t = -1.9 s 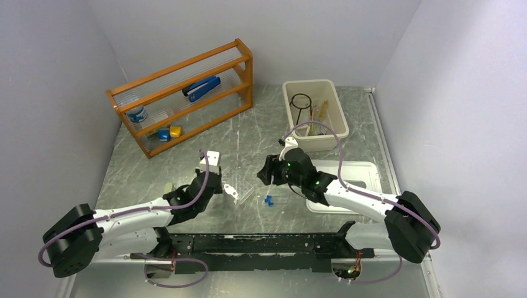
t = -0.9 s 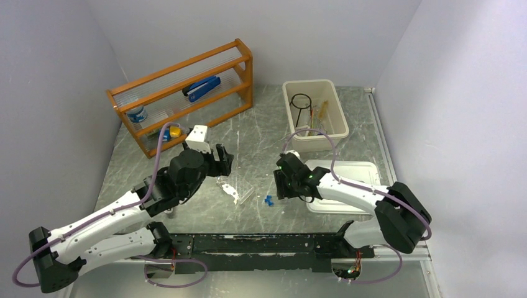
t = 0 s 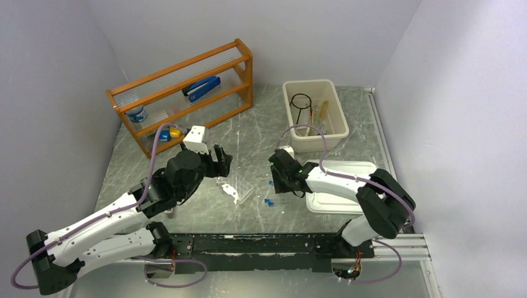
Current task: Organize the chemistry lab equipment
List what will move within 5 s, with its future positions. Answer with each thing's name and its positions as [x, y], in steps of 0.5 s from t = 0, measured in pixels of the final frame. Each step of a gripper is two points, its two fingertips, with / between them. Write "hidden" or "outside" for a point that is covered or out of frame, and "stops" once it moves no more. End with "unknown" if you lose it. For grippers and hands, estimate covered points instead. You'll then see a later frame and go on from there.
blue-capped test tube: [278, 183] [272, 171] [266, 158] [257, 162] [251, 164] [233, 166] [219, 173] [219, 180] stops
robot's left gripper: [211, 153]/[231, 156] [212, 154]/[233, 157] [229, 154]/[251, 157] [244, 156]/[254, 157] [250, 160]/[252, 160] [233, 159]/[234, 159] [229, 173]/[229, 173] [224, 174]/[225, 175] stops
robot's right gripper: [277, 188]/[286, 186] [279, 180]/[281, 180] [264, 158]/[266, 157] [253, 164]/[254, 162] [252, 168]/[253, 166] [253, 174]/[260, 166] [257, 176]/[265, 169] [257, 177]/[265, 171] stops

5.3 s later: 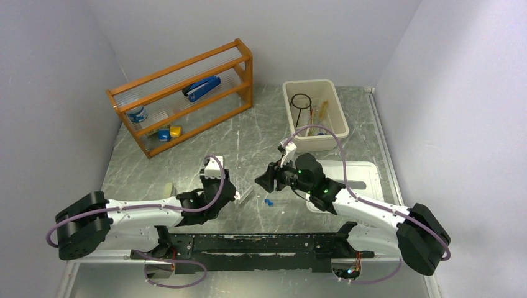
blue-capped test tube: [275, 199] [275, 199] [275, 199] [275, 199] [275, 199] [275, 197] [276, 192] [277, 188] [271, 182] [263, 176] [255, 175]
blue-capped test tube: [278, 202] [278, 202] [278, 202] [278, 202] [278, 202] [279, 204] [279, 207] [280, 211] stops
robot's left gripper: [215, 175]/[226, 175] [211, 158]/[234, 158] [206, 164]/[227, 162] [212, 170]/[227, 169] [215, 171]/[227, 170] [211, 169]/[226, 168] [210, 155]/[227, 156] [225, 157]/[239, 161] [226, 157]/[240, 161] [236, 161]/[249, 163] [250, 174]/[256, 173]
robot's right gripper: [256, 179]/[264, 173] [270, 190]/[284, 186] [272, 196]/[286, 192] [272, 196]/[286, 192] [272, 196]/[285, 192] [272, 195]/[286, 192] [275, 197]/[289, 193] [277, 198]/[288, 194] [275, 187]/[277, 187] [266, 176]/[268, 175] [255, 176]/[256, 174]

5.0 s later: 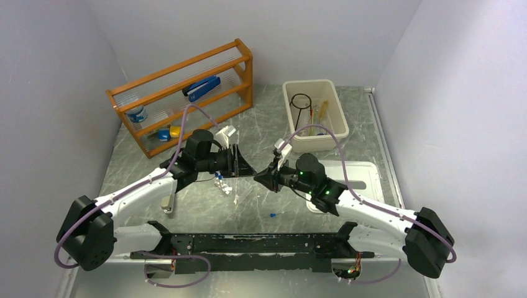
blue-capped test tube: [254, 175] [253, 175] [243, 177] [230, 180] hidden hidden hidden hidden hidden [226, 186] [226, 186]
robot's left gripper: [250, 174]/[256, 174] [252, 173]/[254, 173] [243, 164]/[244, 165] [230, 175]/[231, 175] [224, 177]/[225, 177] [225, 178]/[226, 178] [224, 179]/[225, 179] [221, 179]/[226, 179] [219, 176]/[228, 176] [211, 170]/[230, 170] [216, 173]/[229, 174]
robot's right gripper: [255, 177]/[256, 175] [253, 178]/[255, 176] [253, 178]/[263, 170] [259, 178]/[270, 171] [260, 180]/[271, 173] [260, 181]/[271, 175] [260, 181]/[271, 175] [261, 183]/[272, 177] [262, 182]/[273, 177] [272, 195]/[284, 190] [275, 198]/[288, 194]

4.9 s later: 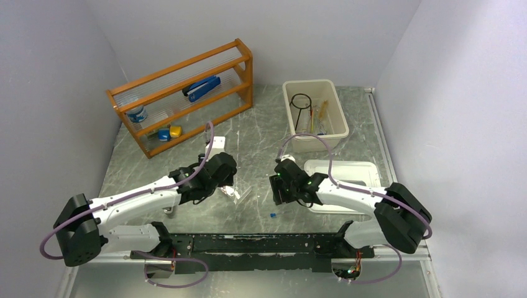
blue-capped test tube: [281, 213] [281, 213] [281, 213] [281, 213] [281, 213] [281, 213] [280, 212] [277, 203] [275, 192] stops
robot's left gripper: [214, 172]/[229, 173] [218, 174]/[230, 175] [216, 174]/[230, 175] [218, 175]/[228, 176] [217, 174]/[229, 175] [226, 165]/[241, 168] stops
robot's right gripper: [275, 199]/[287, 195] [276, 198]/[289, 194] [276, 198]/[289, 194] [276, 198]/[290, 194] [277, 197]/[290, 193] [285, 201]/[298, 200] [287, 218]/[303, 214] [269, 205]/[288, 200] [269, 191]/[288, 184] [268, 176]/[285, 170] [266, 188]/[281, 180]

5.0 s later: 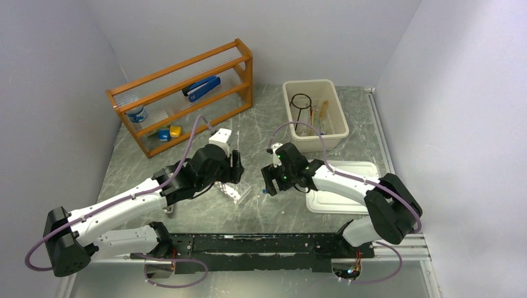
blue-capped test tube: [273, 189] [272, 187] [273, 183] [271, 182] [263, 180] [255, 179] [249, 178] hidden hidden hidden hidden
robot's left gripper: [227, 164]/[243, 168] [227, 165]/[243, 169] [227, 165]/[243, 169] [233, 167]/[250, 171] [248, 173]/[259, 174] [254, 175]/[257, 175] [247, 174]/[248, 174] [240, 177]/[241, 177] [229, 177]/[230, 177] [226, 182]/[228, 183] [227, 183]/[229, 183]
robot's right gripper: [267, 191]/[282, 182] [268, 191]/[281, 183] [272, 186]/[274, 185] [264, 174]/[265, 173] [257, 178]/[258, 176] [256, 180]/[257, 178] [255, 182]/[264, 172] [267, 181]/[280, 177] stops

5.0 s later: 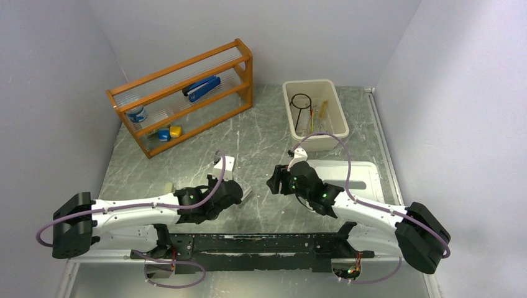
white plastic bin lid: [343, 187] [343, 187] [343, 187] [343, 187] [343, 187] [343, 187] [343, 187] [334, 197] stops
robot's left gripper: [227, 183]/[228, 183] [226, 184]/[227, 184] [223, 184]/[229, 185] [222, 177]/[230, 178] [223, 169]/[236, 172] [240, 173]/[253, 178] [245, 176]/[257, 180] [251, 188]/[266, 191] [268, 194]/[280, 196] [290, 199]/[296, 200] [287, 196]/[294, 196]
robot's right gripper: [268, 181]/[280, 179] [267, 182]/[280, 180] [267, 182]/[280, 180] [268, 182]/[280, 180] [281, 172]/[295, 174] [303, 177]/[317, 182] [305, 176]/[313, 180] [303, 175]/[307, 177] [303, 170]/[307, 171] [300, 168]/[303, 169] [300, 175]/[307, 179]

